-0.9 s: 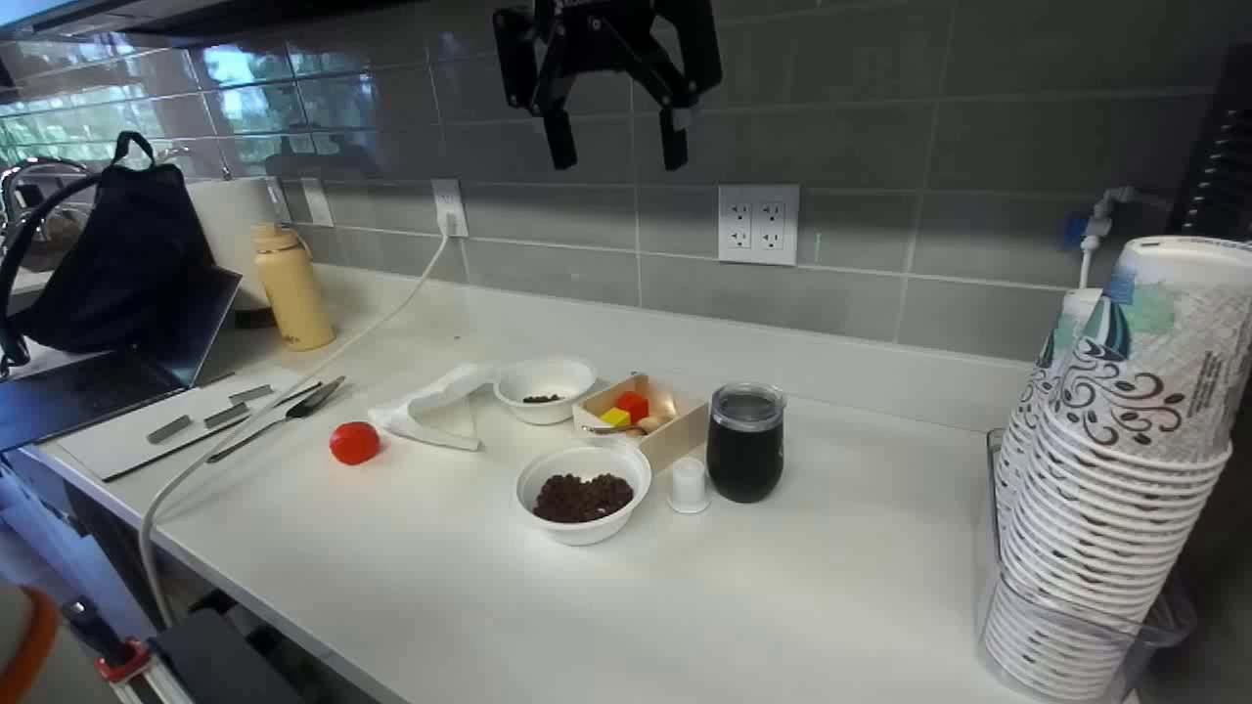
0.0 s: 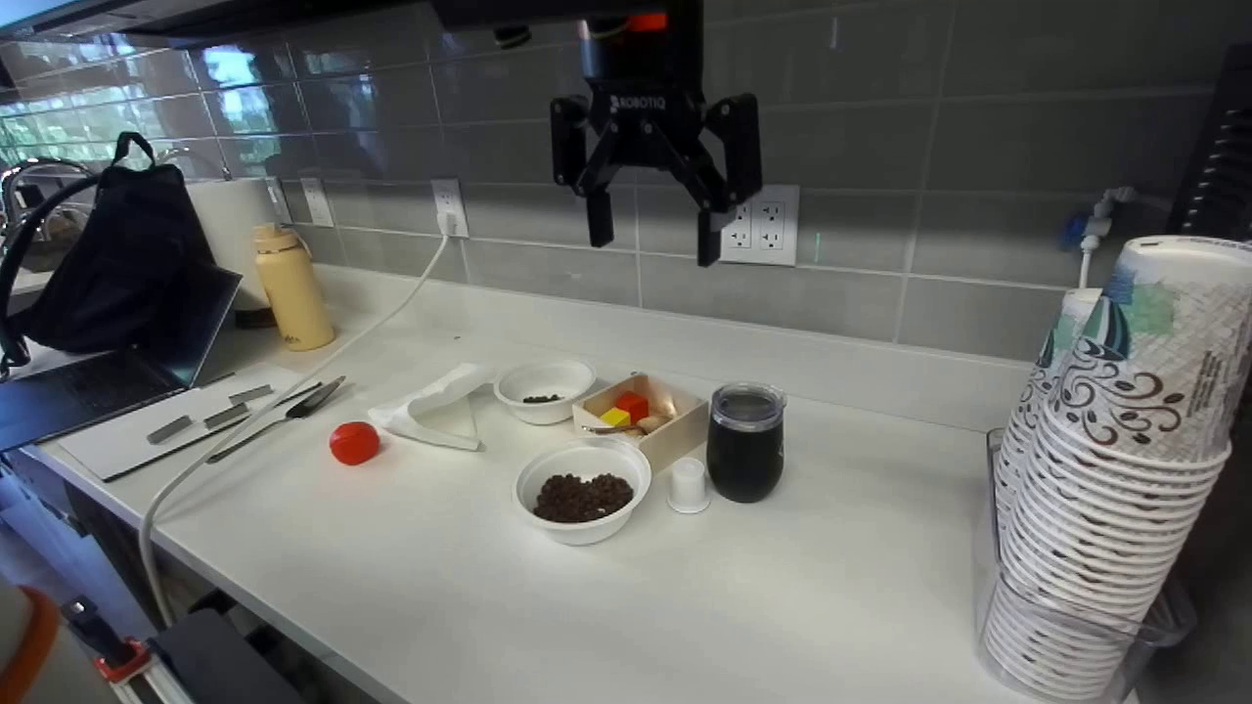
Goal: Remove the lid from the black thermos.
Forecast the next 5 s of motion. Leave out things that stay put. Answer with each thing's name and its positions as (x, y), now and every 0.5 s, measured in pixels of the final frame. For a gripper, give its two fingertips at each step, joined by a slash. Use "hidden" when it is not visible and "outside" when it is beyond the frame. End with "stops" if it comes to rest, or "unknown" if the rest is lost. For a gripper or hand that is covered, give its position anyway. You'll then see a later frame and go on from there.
clear plastic lid: (747, 405) (747, 405) (747, 405) (747, 405) (747, 405) (747, 405) (747, 405) (747, 405) (745, 401) (749, 418) (752, 436)
gripper: (708, 263)/(608, 247) (763, 338)/(671, 315) (786, 370)/(703, 350) (782, 384)/(705, 366) (780, 401)/(705, 383) (780, 410)/(706, 393) (783, 413)/(709, 396) (783, 412)/(715, 397) (782, 407)/(714, 394) (779, 377)/(708, 368) (747, 418)/(671, 401)

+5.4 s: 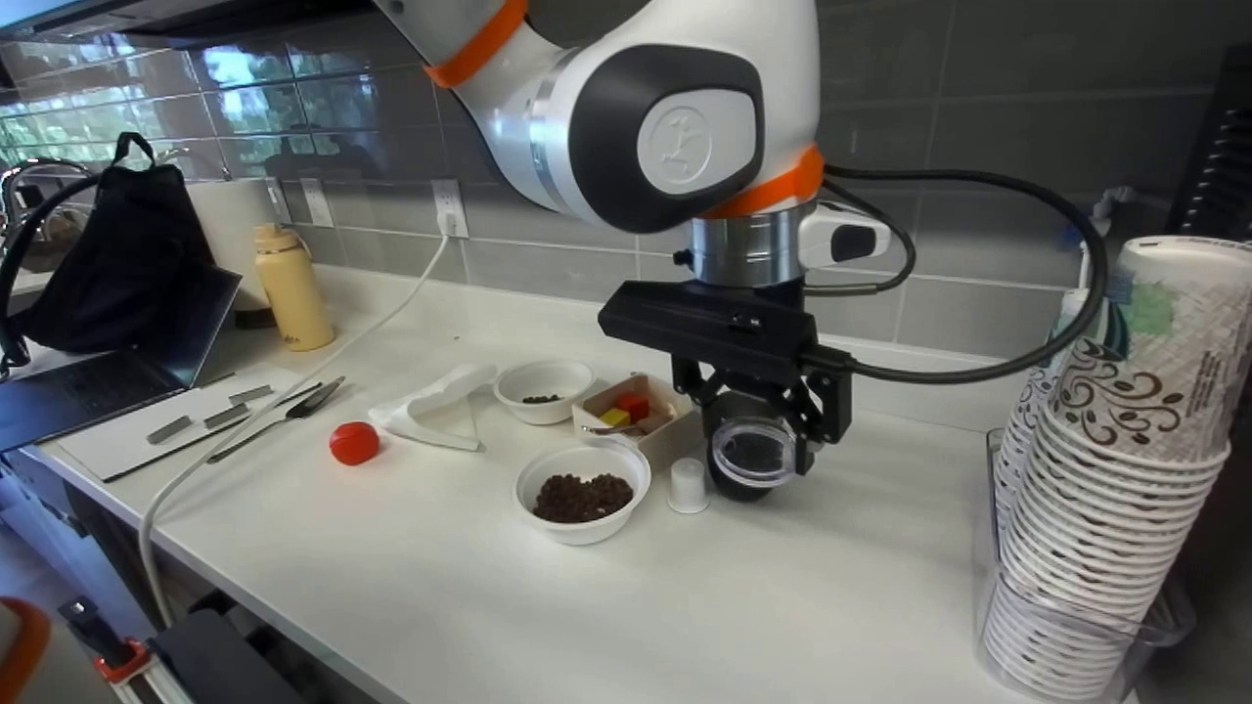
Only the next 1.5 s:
clear plastic lid: (755, 450) (768, 489) (781, 529) (790, 555)
gripper: (798, 466)/(716, 437) (811, 532)/(732, 498) (815, 558)/(739, 524) (830, 524)/(746, 494)

